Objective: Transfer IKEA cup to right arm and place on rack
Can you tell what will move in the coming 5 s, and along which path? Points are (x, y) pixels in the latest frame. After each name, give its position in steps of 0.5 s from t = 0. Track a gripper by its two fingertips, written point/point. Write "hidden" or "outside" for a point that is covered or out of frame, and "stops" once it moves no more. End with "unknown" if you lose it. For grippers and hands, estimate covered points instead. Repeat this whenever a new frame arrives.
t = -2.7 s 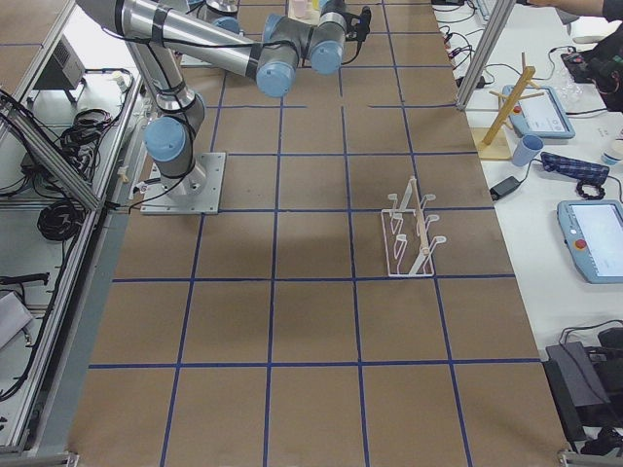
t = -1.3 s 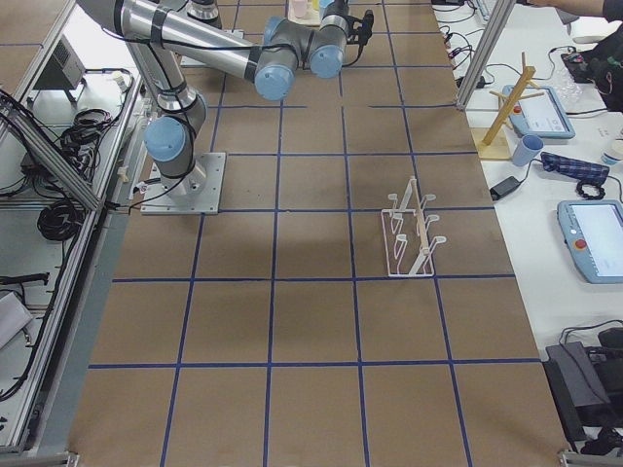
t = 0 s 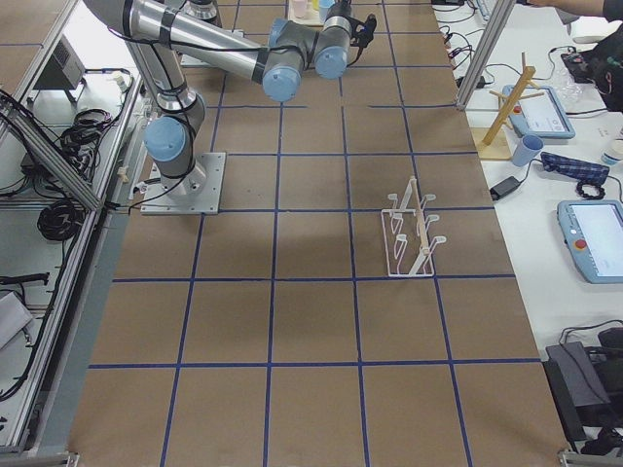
light blue cup: hidden hidden hidden hidden hidden hidden hidden (347, 75) (344, 115) (355, 137) (369, 157)
black gripper: outside outside outside outside outside outside outside (341, 84)/(350, 69) (344, 117)/(344, 108) (357, 139)/(356, 130) (372, 158)/(370, 149)

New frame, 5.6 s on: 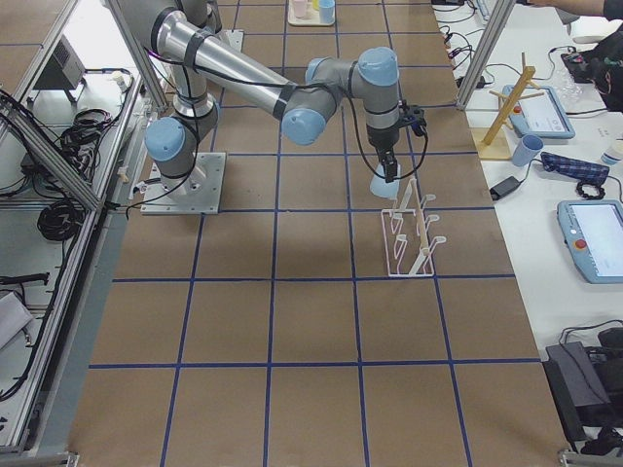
light blue cup: (386, 182) (389, 186) (392, 190) (392, 194) (392, 199) (391, 203) stops
black gripper: (389, 182)/(387, 173) (393, 186)/(391, 177) (397, 190)/(395, 181) (397, 195)/(395, 185) (398, 200)/(395, 189) (398, 205)/(395, 193) (390, 193)/(388, 182) (382, 179)/(380, 169) (370, 163)/(370, 153) (342, 126)/(342, 118) (314, 90)/(314, 82)

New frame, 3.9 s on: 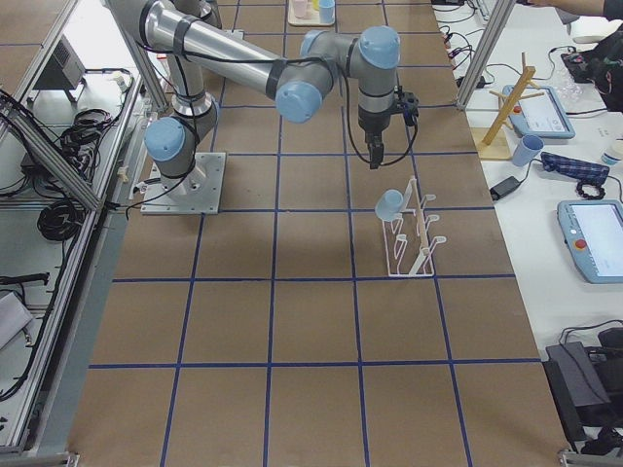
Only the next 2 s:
black gripper: (375, 168)/(374, 159) (347, 132)/(346, 123) (318, 95)/(318, 88) (303, 86)/(303, 78) (296, 86)/(296, 78)

